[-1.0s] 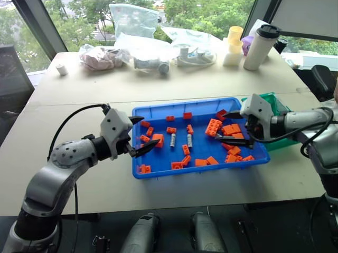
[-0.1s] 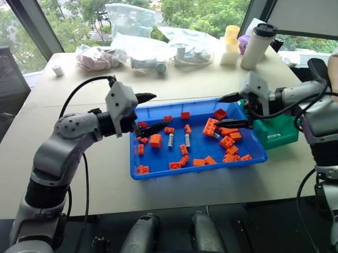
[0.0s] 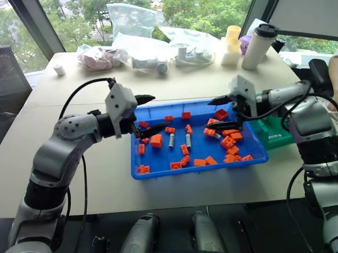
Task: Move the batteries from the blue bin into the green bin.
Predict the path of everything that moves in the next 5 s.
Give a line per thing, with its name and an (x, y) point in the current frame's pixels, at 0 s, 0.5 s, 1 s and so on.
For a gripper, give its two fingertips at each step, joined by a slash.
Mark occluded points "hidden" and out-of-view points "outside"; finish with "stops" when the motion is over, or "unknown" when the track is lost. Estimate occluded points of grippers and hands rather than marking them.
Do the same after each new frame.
grey battery: (172, 140) (172, 140) (172, 140) (168, 141) (165, 139) (226, 95) (249, 114) (273, 133) hidden hidden hidden
small orange brick: (186, 150) (186, 150) (186, 150) (186, 150) (186, 150) (186, 150) (186, 150) (186, 150) (186, 150) (190, 151) (196, 152)
left gripper: (156, 98)/(170, 123) (129, 112)/(145, 133) (127, 111)/(142, 133) (131, 112)/(146, 134) (132, 112)/(147, 134) (139, 111)/(154, 133) (145, 111)/(158, 133) (151, 111)/(163, 133) stops
right gripper: (208, 104)/(204, 126) (173, 119)/(170, 143) (170, 132)/(166, 153) (172, 131)/(167, 151) (171, 137)/(169, 141) (231, 95)/(229, 100) (235, 93)/(227, 105) (239, 90)/(224, 111) (203, 125)/(191, 141) (194, 132)/(185, 145) (208, 124)/(205, 128)

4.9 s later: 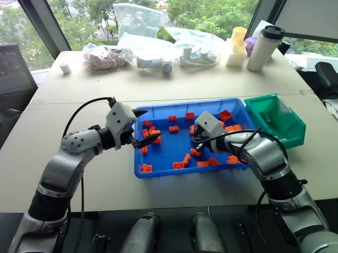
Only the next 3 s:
grey battery: hidden (267, 73) (270, 128) (271, 128) (273, 128) hidden (273, 128)
grey battery: hidden (218, 136) (218, 136) (218, 136) (218, 136) (218, 138) (253, 87)
long orange brick: (214, 128) (214, 128) (214, 128) (214, 128) (214, 128) (212, 128) (206, 120)
right gripper: (193, 135)/(191, 139) (265, 78)/(260, 85) (277, 100)/(265, 113) (246, 118)/(234, 133) (220, 133)/(210, 148) (217, 135)/(213, 138) (257, 87)/(252, 91)

